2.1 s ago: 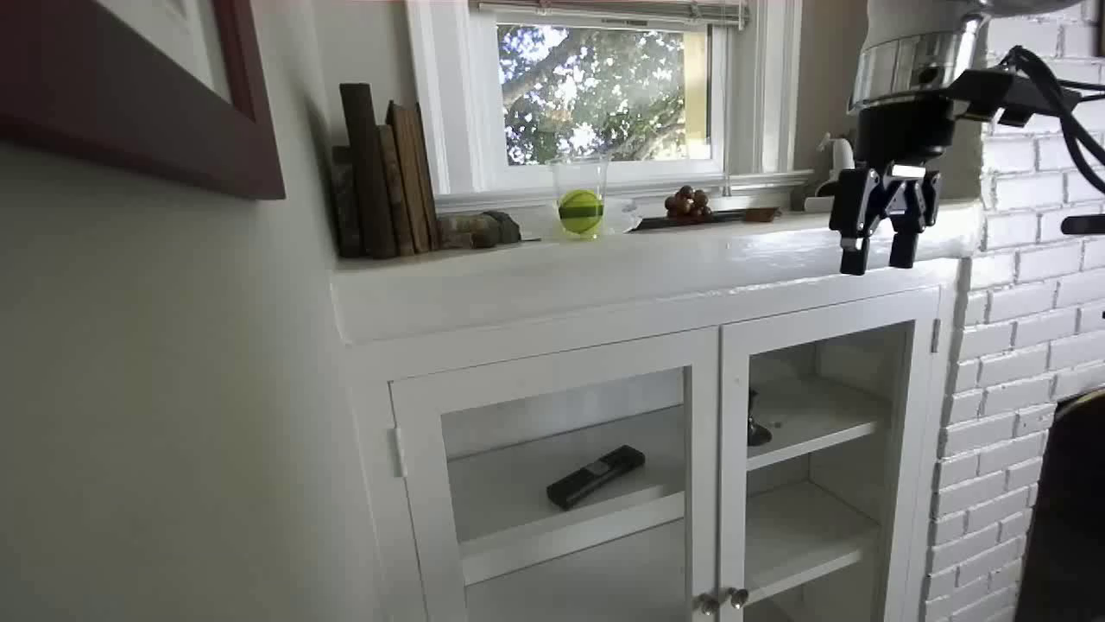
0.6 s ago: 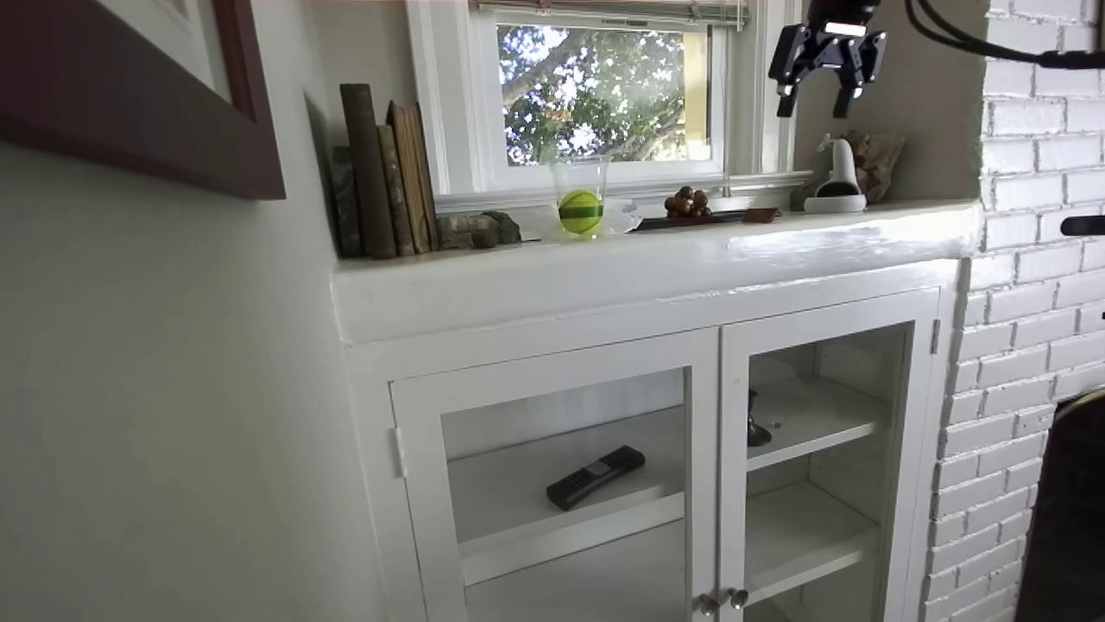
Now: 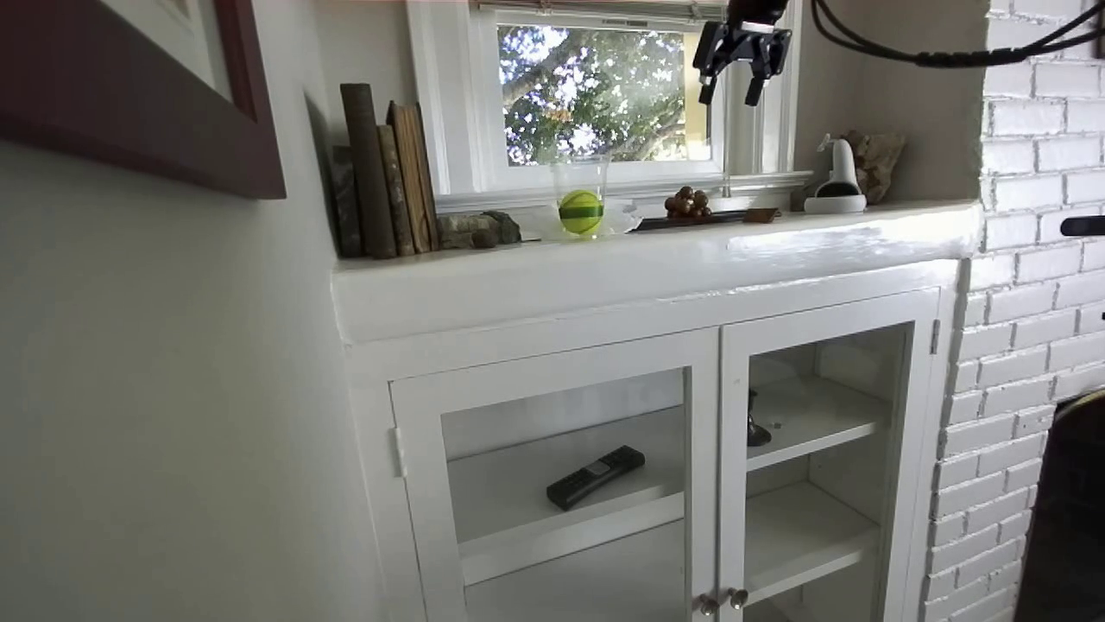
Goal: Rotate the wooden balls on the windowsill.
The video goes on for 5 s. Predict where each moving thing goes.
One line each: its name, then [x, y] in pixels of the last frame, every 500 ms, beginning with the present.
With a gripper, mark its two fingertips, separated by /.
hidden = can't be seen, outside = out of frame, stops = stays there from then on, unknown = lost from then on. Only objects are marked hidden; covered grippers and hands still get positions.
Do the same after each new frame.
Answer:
gripper: [749, 106]/[706, 105] [732, 131]/[689, 129] [733, 159]/[685, 158] [733, 159]/[684, 158] [724, 168]/[673, 166] [711, 179]/[663, 178] [697, 185]/[663, 185] [700, 186]/[666, 187] [701, 186]/[671, 187] [701, 189]/[675, 190] [700, 194]/[678, 194]

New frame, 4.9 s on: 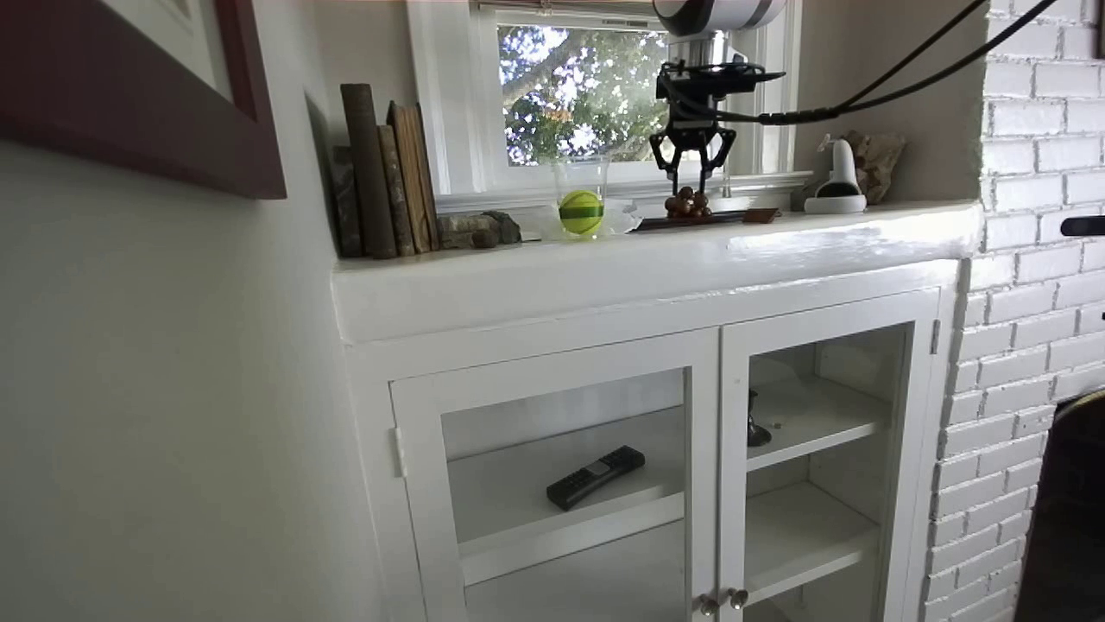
cluster of wooden balls: [687, 204] [689, 204] [689, 199] [692, 192] [695, 186] [698, 180] [703, 184] [708, 189] [706, 194] [702, 199] [697, 202]
gripper: [701, 193]/[676, 194] [696, 194]/[681, 195] [695, 186]/[680, 187] [694, 171]/[680, 172] [698, 165]/[684, 165] [703, 168]/[689, 169] [719, 177]/[707, 177] [711, 176]/[702, 177] [705, 183]/[697, 184] [701, 186]/[693, 187] [695, 189]/[688, 189]

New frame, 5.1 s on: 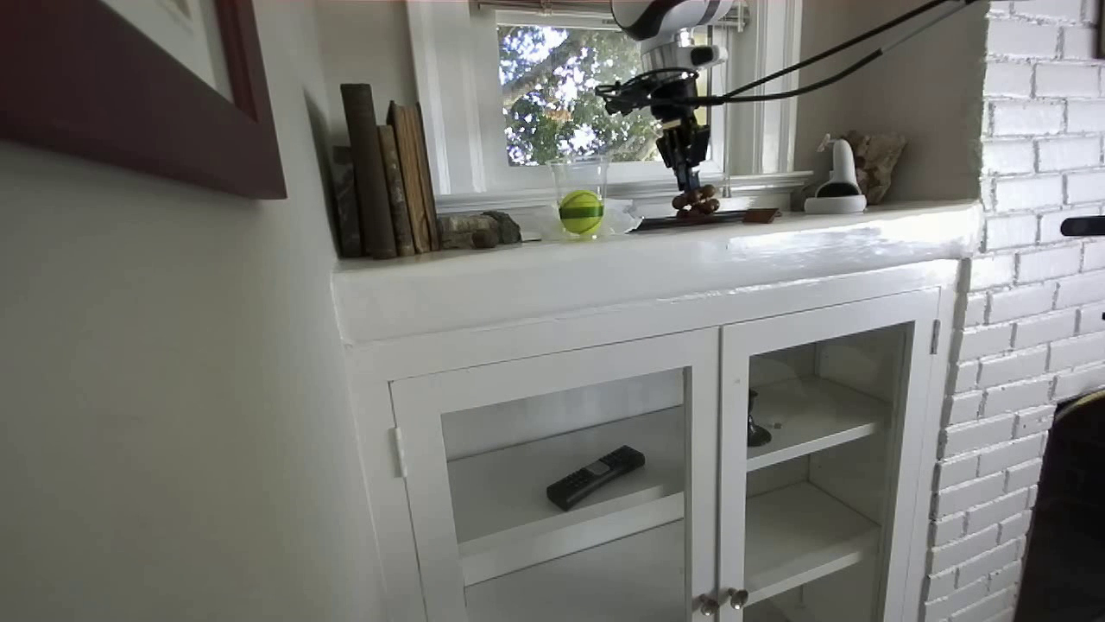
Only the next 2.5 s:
gripper: [694, 189]/[687, 190] [692, 193]/[685, 193] [690, 194]/[682, 194] [694, 192]/[676, 193] [696, 170]/[669, 173] [683, 85]/[639, 91]

